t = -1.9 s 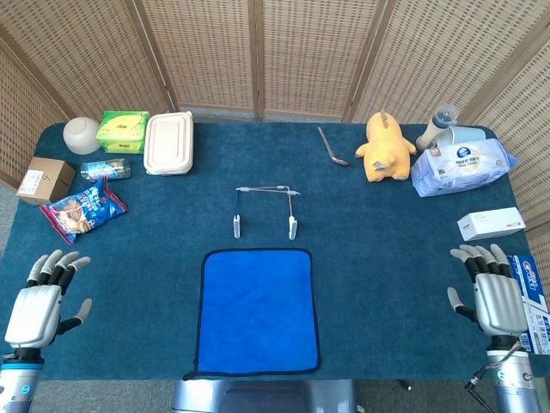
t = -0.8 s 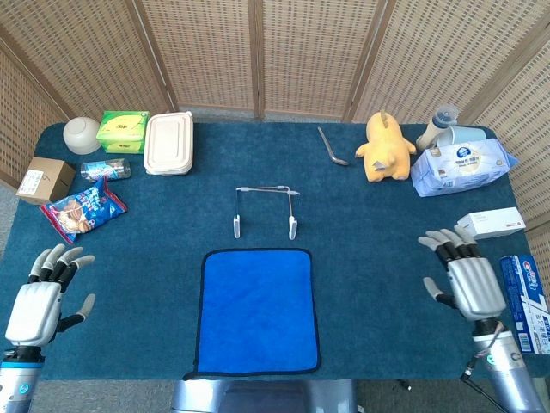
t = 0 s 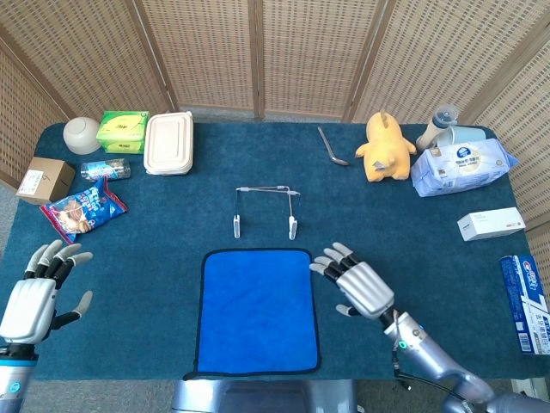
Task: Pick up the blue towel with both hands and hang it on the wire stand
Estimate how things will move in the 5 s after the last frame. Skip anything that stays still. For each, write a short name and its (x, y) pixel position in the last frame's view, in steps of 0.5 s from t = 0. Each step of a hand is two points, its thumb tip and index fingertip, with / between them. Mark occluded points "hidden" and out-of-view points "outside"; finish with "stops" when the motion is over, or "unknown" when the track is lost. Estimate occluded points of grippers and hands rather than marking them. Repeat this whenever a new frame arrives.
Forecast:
left robot hand: (90, 293)/(92, 255) (89, 294)/(91, 256) (90, 295)/(91, 257) (89, 296)/(90, 259) (88, 296)/(89, 259) (88, 296)/(88, 259) (96, 296)/(100, 260) (115, 291)/(124, 258) (124, 286)/(134, 254) stops
right robot hand: (337, 307)/(310, 266) (324, 311)/(291, 275) (321, 315)/(286, 283) (314, 312)/(279, 281) (307, 310)/(270, 280) (298, 308)/(275, 290) (296, 307)/(285, 300) (299, 310)/(293, 305) (297, 310)/(293, 306) (297, 308)/(294, 305) (293, 306)/(290, 303)

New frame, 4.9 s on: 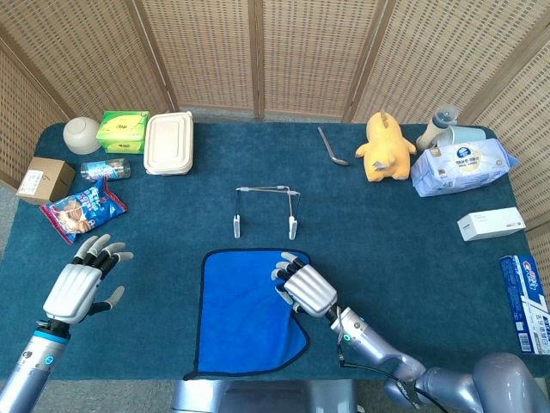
left robot hand: (122, 287)/(132, 255) (122, 287)/(132, 255) (121, 287)/(132, 255) (121, 287)/(132, 254) (121, 286)/(132, 253) (126, 288)/(138, 257) (151, 300)/(168, 271) (176, 315)/(199, 286) (190, 320)/(215, 292) (196, 317)/(221, 290) (202, 316)/(227, 289)
right robot hand: (294, 306)/(290, 303) (291, 306)/(286, 300) (290, 308)/(263, 279) (287, 307)/(267, 290) (285, 306)/(271, 298) (284, 307)/(272, 301) stops

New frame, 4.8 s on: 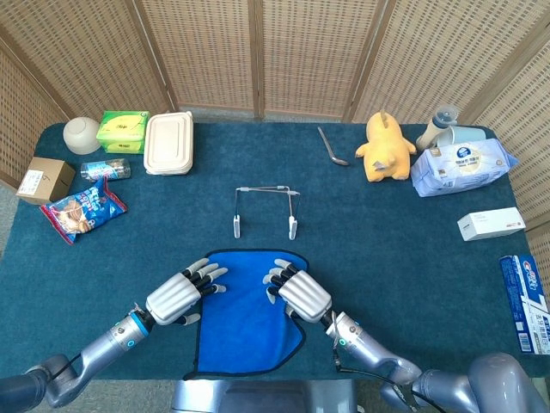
blue towel: (250, 311) (252, 311) (253, 311) (254, 310) (255, 308) (255, 306) (255, 305) (254, 299) (250, 278) (245, 237) (247, 207)
left robot hand: (199, 316)/(225, 289) (205, 316)/(229, 289) (211, 312)/(235, 286) (216, 311)/(241, 286) (222, 306)/(241, 289) (225, 303)/(241, 292) (224, 300)/(237, 294) (218, 295)/(228, 290) (205, 273)/(217, 266) (194, 227)/(210, 217) (201, 193)/(217, 182)
right robot hand: (287, 309)/(273, 303) (288, 307)/(274, 302) (288, 307)/(275, 302) (290, 305)/(276, 299) (292, 302)/(278, 297) (293, 299)/(280, 294) (294, 298)/(280, 292) (292, 295)/(278, 288) (293, 272)/(276, 261) (295, 223)/(278, 210) (294, 191)/(278, 176)

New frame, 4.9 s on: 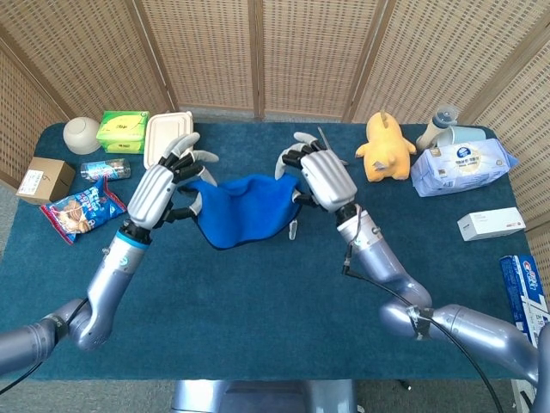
blue towel: (247, 210) (249, 198) (253, 192) (254, 194) (251, 195) (248, 197) (255, 196) (261, 196) (265, 195) stops
left robot hand: (199, 195)/(216, 185) (206, 182)/(221, 172) (212, 176)/(226, 166) (213, 178)/(226, 169) (207, 178)/(220, 169) (204, 179)/(216, 170) (210, 181)/(223, 173) (216, 182)/(229, 174) (219, 182)/(232, 174) (218, 183)/(231, 175) (216, 188)/(232, 164)
right robot hand: (294, 194)/(278, 178) (294, 182)/(279, 167) (296, 177)/(282, 162) (298, 180)/(283, 165) (294, 182)/(280, 168) (291, 185)/(278, 171) (299, 183)/(286, 169) (307, 180)/(293, 167) (311, 179)/(297, 165) (312, 179)/(299, 165) (315, 183)/(302, 169)

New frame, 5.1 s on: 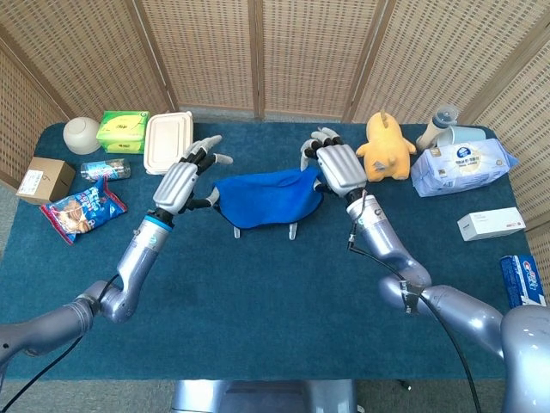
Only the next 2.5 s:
left robot hand: (216, 189)/(232, 161) (209, 186)/(215, 141) (199, 183)/(205, 139) (195, 181)/(199, 135) (171, 187)/(171, 140) (135, 216)/(136, 174)
right robot hand: (316, 184)/(302, 170) (321, 192)/(298, 139) (324, 190)/(299, 139) (334, 194)/(307, 150) (357, 196)/(334, 148) (384, 207)/(368, 159)

